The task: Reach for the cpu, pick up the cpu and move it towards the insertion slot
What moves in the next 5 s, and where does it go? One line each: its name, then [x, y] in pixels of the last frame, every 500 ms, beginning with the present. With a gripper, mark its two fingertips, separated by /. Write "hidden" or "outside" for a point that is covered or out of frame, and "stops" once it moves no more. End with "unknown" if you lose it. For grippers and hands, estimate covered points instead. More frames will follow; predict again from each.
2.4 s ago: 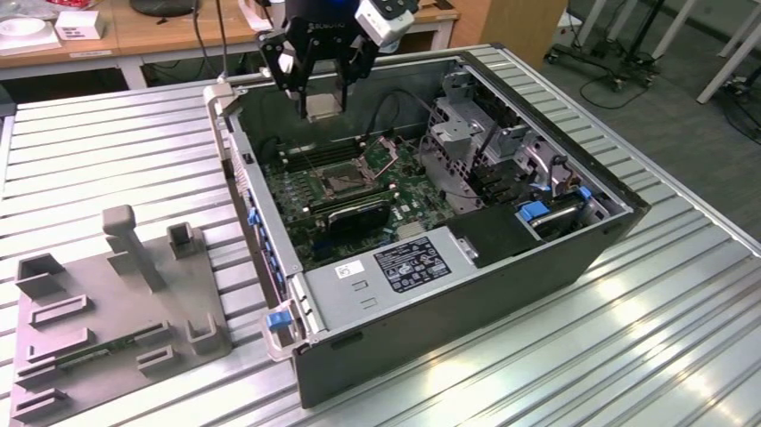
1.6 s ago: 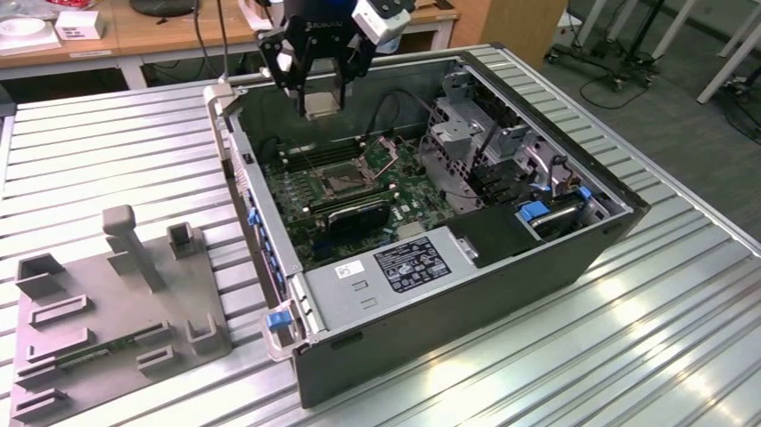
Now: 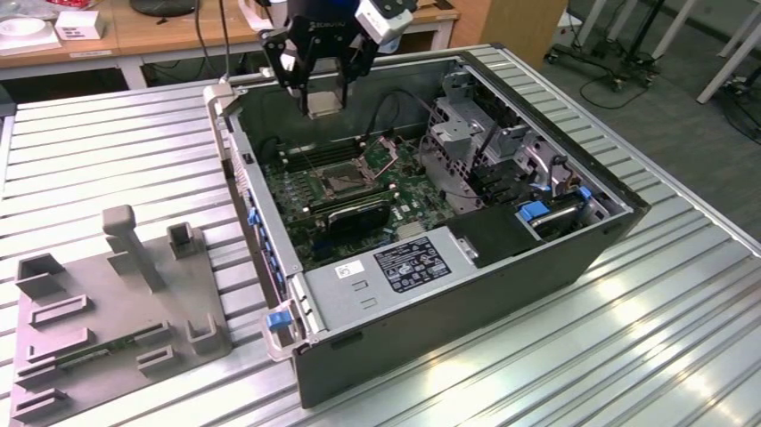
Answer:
square silver CPU chip: [323, 104] [324, 104] [326, 104] [327, 103] [328, 102] [329, 101] [331, 100] [333, 99] [335, 96] stops
gripper: [339, 106]/[306, 112] [339, 106]/[307, 112] [341, 106]/[308, 112] [342, 106]/[309, 112] [343, 106]/[311, 112] [344, 106]/[312, 112] [345, 105]/[314, 110] [347, 102]/[316, 107] [348, 99]/[318, 105] [352, 97]/[321, 102] [352, 94]/[322, 99]

